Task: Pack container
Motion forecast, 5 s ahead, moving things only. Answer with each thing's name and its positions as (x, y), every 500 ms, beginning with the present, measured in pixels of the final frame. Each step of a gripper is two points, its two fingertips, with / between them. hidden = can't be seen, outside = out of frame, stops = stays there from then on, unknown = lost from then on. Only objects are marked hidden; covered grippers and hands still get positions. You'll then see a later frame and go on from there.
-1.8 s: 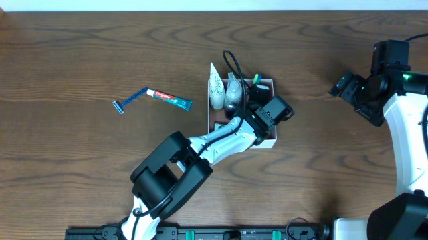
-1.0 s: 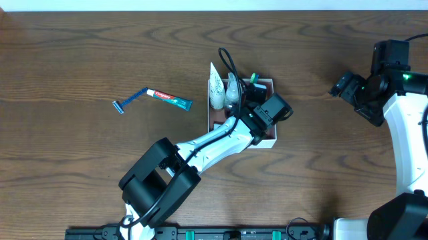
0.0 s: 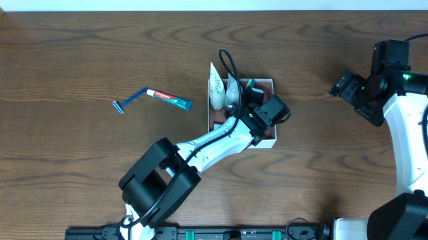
green and white toothbrush: (245, 103) hidden hidden hidden hidden hidden (259, 115) stops
robot's left gripper: (239, 117)/(240, 118) (237, 119)/(240, 120) (241, 112)/(249, 114) (244, 108)/(252, 112) (250, 97)/(260, 101) (232, 99)/(244, 103) (145, 78)/(164, 75) (123, 71)/(147, 62) (146, 84)/(164, 73) (158, 102)/(173, 90) (163, 108)/(174, 98)

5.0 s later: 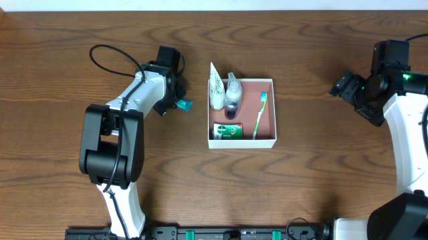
green and white toothbrush: (259, 115) (259, 115) (259, 115) (259, 115) (259, 115) (259, 115) (258, 115) (250, 115) stops
Colgate toothpaste tube: (170, 99) (167, 103) (167, 107) (166, 96) (199, 86) (239, 96) (264, 113) (264, 118) stops
robot's left gripper: (163, 108)/(174, 98) (166, 111)/(172, 108) (167, 113)/(170, 112) (166, 107)/(168, 107) (185, 84)/(188, 84) (249, 96)/(251, 96) (261, 110)/(263, 110) (258, 109)/(266, 110) (229, 87)/(240, 90) (101, 56)/(123, 49) (108, 73)/(132, 74)

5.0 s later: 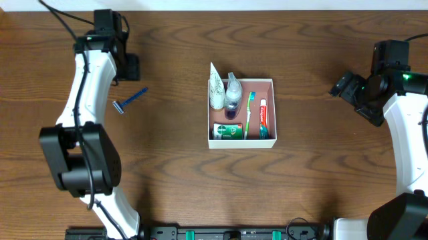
blue disposable razor: (130, 100) (130, 100) (130, 100) (130, 100) (133, 99) (139, 97) (142, 98) (146, 89) hidden hidden hidden
robot's left gripper: (108, 73)/(132, 74) (127, 84)/(147, 89) (121, 100)/(141, 104) (121, 94)/(141, 97) (126, 101)/(141, 103) (136, 107)/(143, 107) (142, 106)/(143, 106) (145, 95)/(146, 95) (181, 79)/(182, 79) (247, 97)/(248, 97) (258, 109)/(259, 109)

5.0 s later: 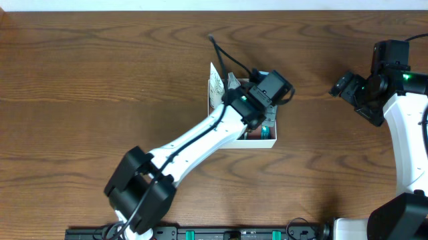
robot's left gripper: (258, 109)/(259, 109) (256, 113)/(264, 114) (256, 112)/(267, 114) (206, 105)/(241, 118) (135, 142)/(178, 159) (116, 145)/(162, 151) (97, 127)/(137, 118) (103, 129)/(143, 126) (100, 137)/(137, 131) (100, 141)/(135, 134) (100, 141)/(135, 134)

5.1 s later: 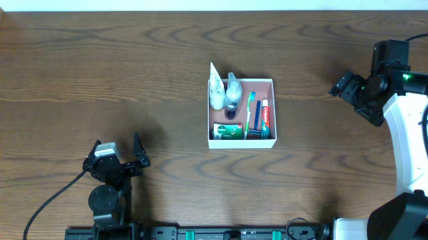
robot's right gripper: (337, 91)/(365, 112) (337, 89)/(366, 111) (346, 92)/(385, 110) (323, 118)/(363, 116) (310, 131)/(347, 127) (306, 136)/(341, 133) stops

